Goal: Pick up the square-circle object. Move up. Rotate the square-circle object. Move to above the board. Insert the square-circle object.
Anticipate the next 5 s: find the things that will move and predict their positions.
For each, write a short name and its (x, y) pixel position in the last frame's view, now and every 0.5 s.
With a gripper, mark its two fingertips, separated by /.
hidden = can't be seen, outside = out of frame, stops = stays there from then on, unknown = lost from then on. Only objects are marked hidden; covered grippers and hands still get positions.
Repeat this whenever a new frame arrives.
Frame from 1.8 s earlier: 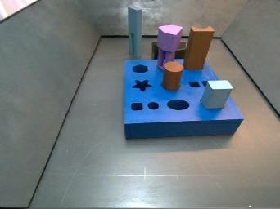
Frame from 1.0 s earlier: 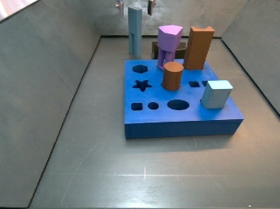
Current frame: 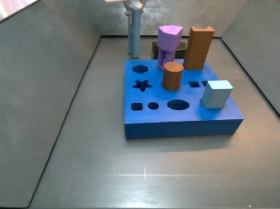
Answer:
gray-blue two-pronged square-circle peg: (134, 32) (134, 32) (133, 27) (132, 16) (125, 9) (122, 3) stops
gripper: (140, 23)/(130, 25) (140, 22)/(130, 24) (140, 20)/(130, 22) (139, 5)/(129, 6) outside outside outside outside outside outside outside

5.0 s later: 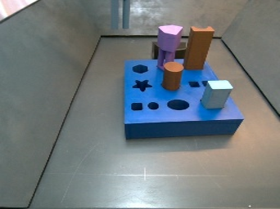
gray-blue two-pronged square-circle peg: (120, 2) (120, 2) (120, 15) (122, 31) (120, 37) stops
gripper: outside outside (123, 5)/(123, 2) (124, 27)/(124, 22) (124, 28)/(126, 18) (123, 6)/outside (128, 7)/outside (132, 6)/outside (136, 5)/(110, 1) (138, 4)/(108, 2) (137, 6)/(107, 6)

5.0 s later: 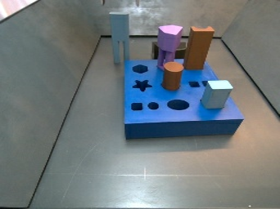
gray-blue two-pronged square-circle peg: (120, 37) (120, 37) (121, 33) (117, 15) (115, 2) (117, 0) (120, 0) (125, 2) (140, 10) (156, 27) (157, 56)
gripper: (137, 6)/(107, 6) (137, 26)/(109, 25) (129, 29)/(117, 29) (125, 8)/(112, 8) outside outside outside outside outside (172, 14)/(148, 15) (173, 54)/(151, 55)

